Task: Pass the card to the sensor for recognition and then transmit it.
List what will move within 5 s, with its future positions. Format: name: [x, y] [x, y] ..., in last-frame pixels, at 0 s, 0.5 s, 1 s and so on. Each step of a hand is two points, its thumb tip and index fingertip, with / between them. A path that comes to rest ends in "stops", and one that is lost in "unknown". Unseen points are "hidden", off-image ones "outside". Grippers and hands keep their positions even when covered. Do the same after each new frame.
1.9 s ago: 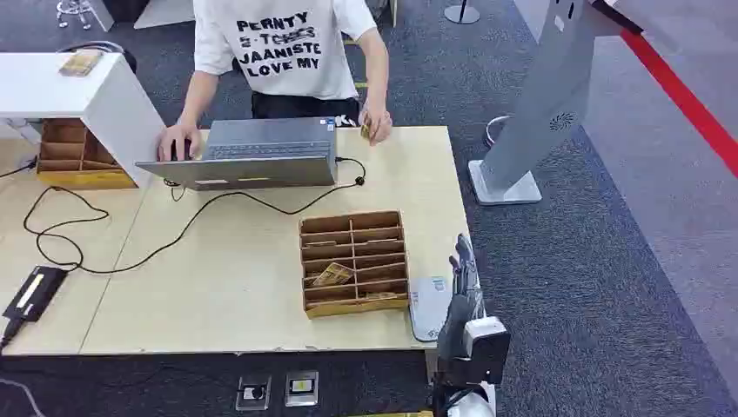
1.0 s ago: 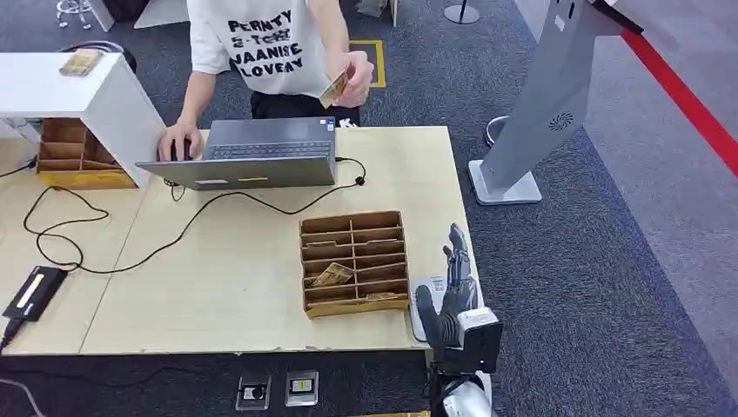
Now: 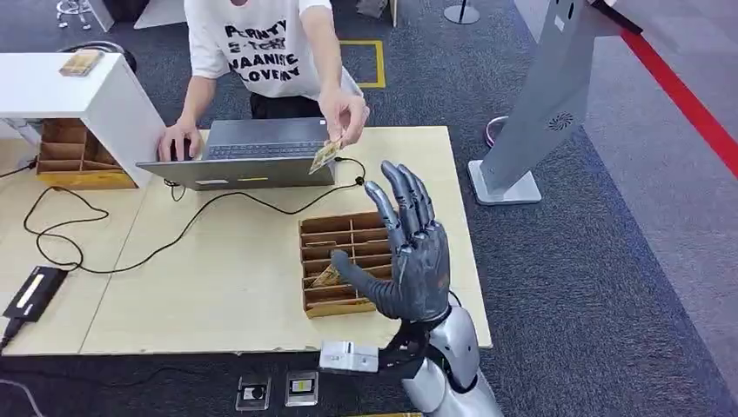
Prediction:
yellow card: [324, 157] [315, 152] [304, 159] [297, 176] [295, 191] [307, 191] [365, 184] [399, 183] [414, 198] [432, 222] [444, 235]
robot hand: [336, 255]/[369, 185] [317, 203]/[320, 125] [306, 180]/[296, 130] [304, 183]/[291, 164] [303, 191]/[289, 174] [317, 187]/[304, 168] [376, 173]/[365, 156] [411, 169]/[401, 155] [424, 184]/[415, 171] [440, 211]/[432, 197] [450, 226]/[443, 210]
human hand on the right: [334, 138]/[344, 142] [328, 135]/[339, 139] [324, 138]/[337, 144] [328, 147]/[343, 157] [361, 161]/[375, 170] [370, 168]/[383, 174] [381, 163]/[393, 173] [399, 164]/[412, 175] [402, 169]/[415, 176] [408, 175]/[417, 176] [409, 178]/[417, 177]

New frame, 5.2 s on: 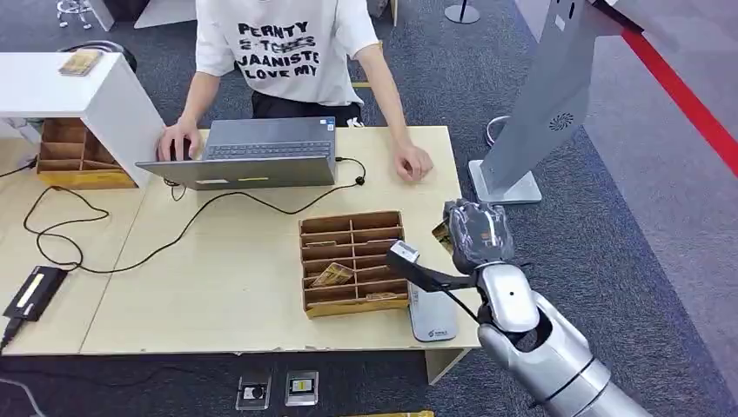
yellow card: [447, 237] [449, 255] [444, 267] [440, 279] [442, 286] [443, 287] [449, 285] [459, 268] [455, 252] [421, 227] [372, 203]
robot hand: [453, 229]/[446, 212] [453, 248]/[446, 230] [449, 261]/[441, 244] [444, 273]/[436, 256] [446, 280]/[437, 264] [446, 281]/[438, 265] [451, 278]/[443, 263] [461, 261]/[455, 244] [459, 246]/[451, 231] [425, 221]/[415, 212] [375, 196]/[364, 190]
human hand on the right: [408, 179]/[416, 177] [407, 180]/[415, 179] [407, 180]/[415, 179] [407, 180]/[415, 179] [407, 180]/[415, 179] [407, 180]/[415, 179] [407, 180]/[415, 179] [407, 180]/[415, 179] [414, 178]/[424, 180] [400, 180]/[411, 186] [368, 186]/[380, 192]

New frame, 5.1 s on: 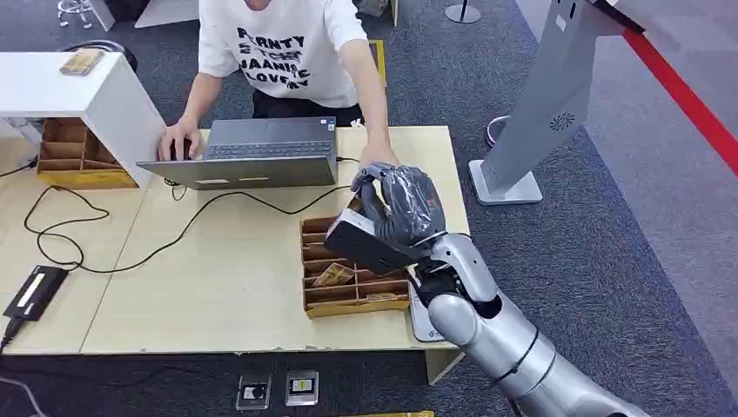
yellow card: [362, 198] [374, 176] [385, 153] [406, 142] [405, 152] [400, 144] [393, 141] stops
robot hand: [366, 191]/[354, 185] [320, 183]/[308, 178] [274, 174]/[263, 170] [262, 211]/[244, 136] [255, 223]/[242, 137] [294, 229]/[284, 138] [337, 242]/[339, 151] [361, 262]/[375, 176] [359, 275]/[370, 194] [355, 275]/[356, 210] [359, 275]/[352, 241]
human hand on the left: [193, 154]/[180, 159] [193, 154]/[180, 159] [194, 154]/[181, 159] [194, 154]/[181, 159] [194, 154]/[181, 159] [192, 154]/[179, 159] [191, 154]/[179, 159] [191, 154]/[179, 159] [191, 154]/[179, 159] [190, 145]/[178, 150] [187, 122]/[175, 127]
human hand on the right: [362, 187]/[374, 194] [372, 168]/[382, 173] [382, 149]/[390, 153] [399, 135]/[411, 134] [404, 145]/[412, 143] [394, 144]/[402, 140] [388, 142]/[396, 138] [386, 143]/[394, 141] [387, 145]/[395, 144] stops

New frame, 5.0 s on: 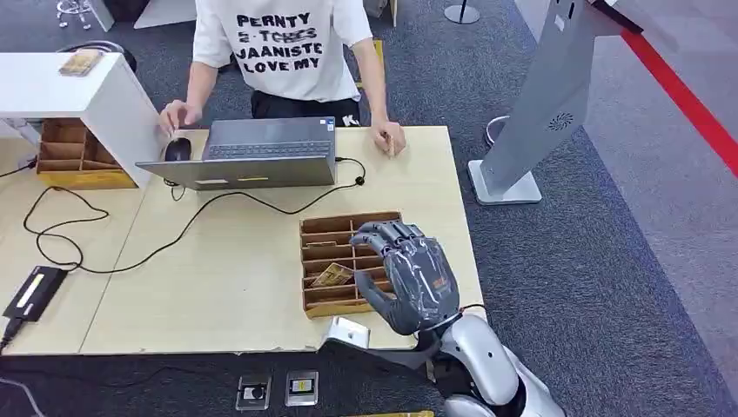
robot hand: [359, 275]/[352, 241] [391, 290]/[380, 254] [412, 302]/[401, 268] [419, 311]/[409, 285] [396, 318]/[386, 293] [379, 324]/[368, 299] [368, 326]/[358, 302] [358, 328]/[349, 304] [342, 331]/[333, 308] [335, 327]/[327, 306] [354, 316]/[346, 296]

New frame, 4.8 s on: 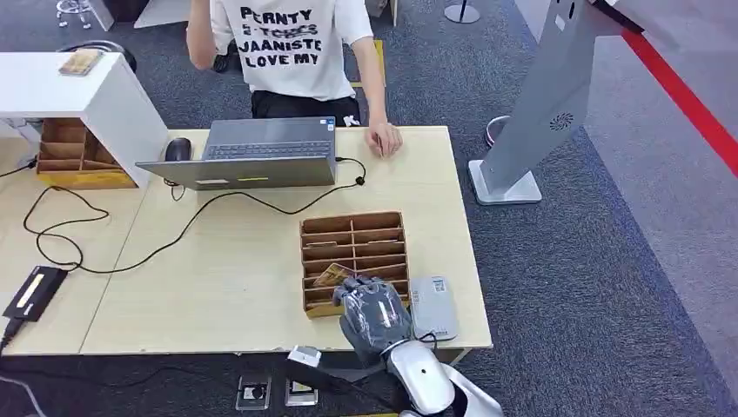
robot hand: [344, 319]/[336, 298] [369, 311]/[361, 293] [378, 309]/[371, 290] [385, 307]/[378, 277] [394, 302]/[388, 272] [402, 302]/[397, 273] [401, 306]/[396, 275] [394, 312]/[388, 279] [380, 314]/[372, 284] [378, 311]/[370, 279] [382, 305]/[376, 275]
human hand on the left: outside [196, 137]/[184, 141] [192, 147]/[177, 153] [192, 154]/[171, 156] [193, 155]/[170, 158] [192, 155]/[171, 157] stops

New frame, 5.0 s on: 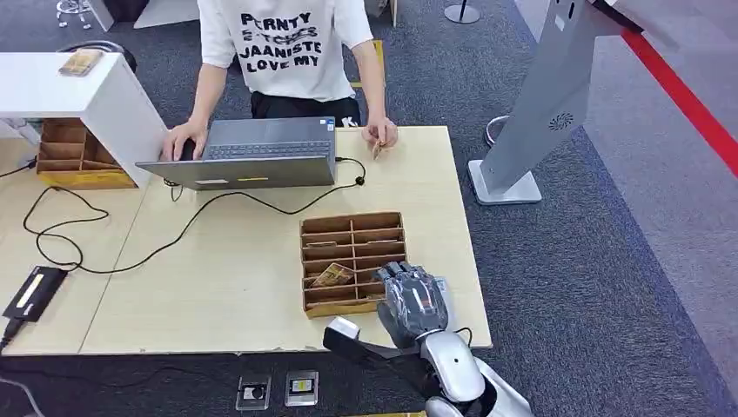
yellow card: [377, 149] [378, 152] [371, 155] [360, 155] [350, 154] [347, 153] [347, 153] [347, 153] [347, 153] [348, 150] [352, 135]
yellow card: [382, 298] [382, 298] [383, 298] [396, 308] [409, 314] [414, 312] [425, 301] [436, 283] [442, 264] [440, 237] [411, 179]
wooden compartment box: [354, 264] [354, 264] [354, 264] [356, 276] [359, 291] [360, 296] stops
robot hand: [382, 305]/[376, 275] [385, 306]/[379, 276] [393, 306]/[387, 285] [411, 313]/[406, 296] [426, 315]/[420, 299] [429, 312]/[422, 295] [432, 297]/[423, 284] [441, 277]/[431, 266] [454, 258]/[441, 245] [459, 231]/[443, 218] [430, 168]/[412, 161]
human hand on the right: [372, 143]/[383, 143] [376, 147]/[386, 149] [369, 144]/[379, 149] [366, 147]/[377, 154] [368, 152]/[379, 157] [370, 154]/[381, 157] [371, 154]/[381, 157] [368, 154]/[379, 157] [362, 154]/[376, 158] [358, 151]/[374, 156] [358, 134]/[375, 139]

